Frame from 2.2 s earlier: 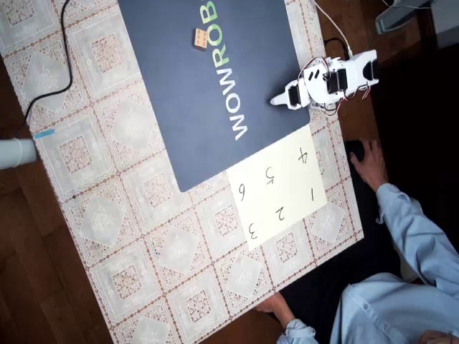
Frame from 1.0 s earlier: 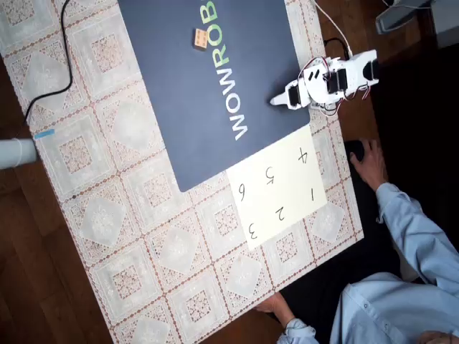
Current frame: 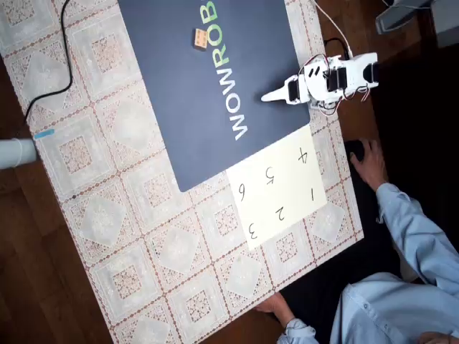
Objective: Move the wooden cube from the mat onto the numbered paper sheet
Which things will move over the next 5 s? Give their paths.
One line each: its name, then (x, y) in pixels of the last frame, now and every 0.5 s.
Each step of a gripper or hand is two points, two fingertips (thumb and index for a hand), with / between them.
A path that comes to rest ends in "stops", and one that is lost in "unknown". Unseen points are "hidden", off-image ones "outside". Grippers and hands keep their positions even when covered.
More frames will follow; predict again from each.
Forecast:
wooden cube: (200, 39) (200, 39) (200, 39) (200, 39) (200, 39) (201, 40) (203, 40) (210, 60) (224, 109) (238, 157) (246, 186)
gripper: (269, 98)/(263, 99) (262, 80)/(253, 77) (238, 54)/(220, 36) (217, 46)/(197, 30) (209, 50)/(191, 38) (210, 46)/(197, 39) (208, 44)/(201, 39) (217, 47)/(210, 43) (250, 123)/(244, 125) (249, 173)/(244, 178) (248, 186)/(243, 192)

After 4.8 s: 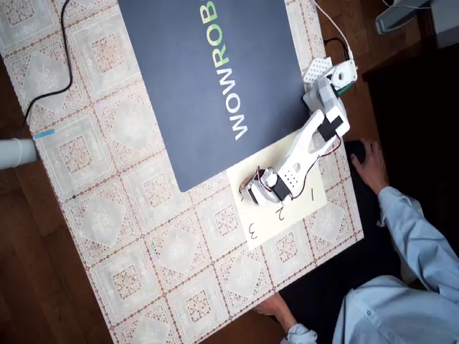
hand on the left: (272, 290)/(253, 306) (271, 293)/(254, 306) (271, 296)/(254, 306) (270, 302)/(257, 306) (280, 291)/(258, 305) (279, 291)/(257, 305) (278, 290)/(257, 305) (278, 290)/(255, 306) (280, 290)/(255, 306) (275, 290)/(252, 307) (272, 291)/(252, 307)
gripper: (249, 184)/(244, 189) (246, 185)/(241, 190) (248, 183)/(239, 191) (256, 182)/(246, 193) (280, 126)/(280, 126) (281, 108)/(281, 108) (268, 103)/(268, 104) stops

